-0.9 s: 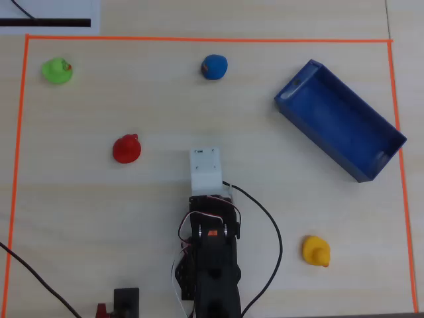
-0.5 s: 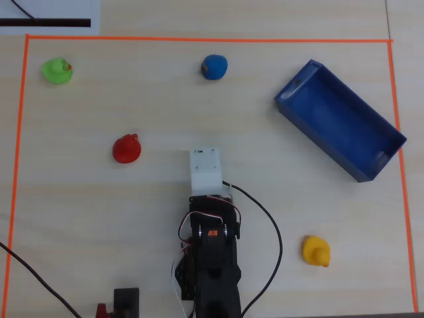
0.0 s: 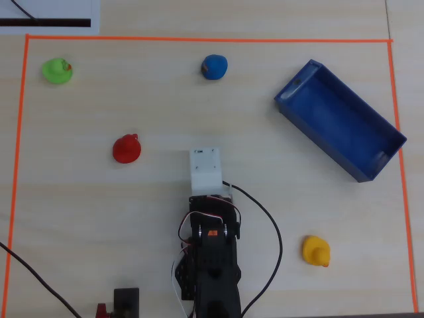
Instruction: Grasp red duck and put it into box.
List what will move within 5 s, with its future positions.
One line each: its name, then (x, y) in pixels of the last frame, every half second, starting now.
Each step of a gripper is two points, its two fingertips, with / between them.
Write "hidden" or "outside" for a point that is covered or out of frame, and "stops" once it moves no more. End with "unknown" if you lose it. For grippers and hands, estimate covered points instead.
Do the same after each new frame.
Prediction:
black robot gripper: (204, 193)/(211, 192) (204, 193)/(211, 192) (204, 193)/(211, 192) (204, 193)/(211, 192) (204, 193)/(211, 192) (199, 189)/(206, 188) (151, 158)/(177, 149) (129, 159)/(156, 147) (118, 154)/(145, 142) (125, 149)/(145, 140) (177, 142)/(192, 138)

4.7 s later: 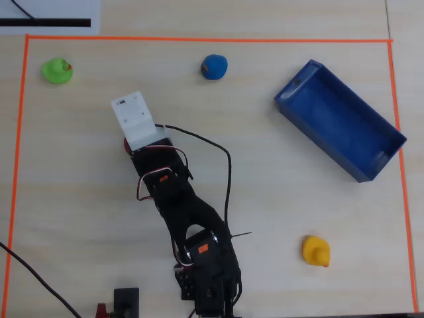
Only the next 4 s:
red duck: (137, 144) hidden hidden hidden hidden hidden hidden (366, 133) (366, 133)
black robot gripper: (131, 147)/(146, 140) (208, 138)/(222, 137) (285, 129)/(297, 135) (362, 120)/(373, 133) (364, 130)/(375, 143) (362, 121)/(378, 144) (262, 162)/(273, 170) (202, 189)/(210, 188) (203, 192)/(210, 191)

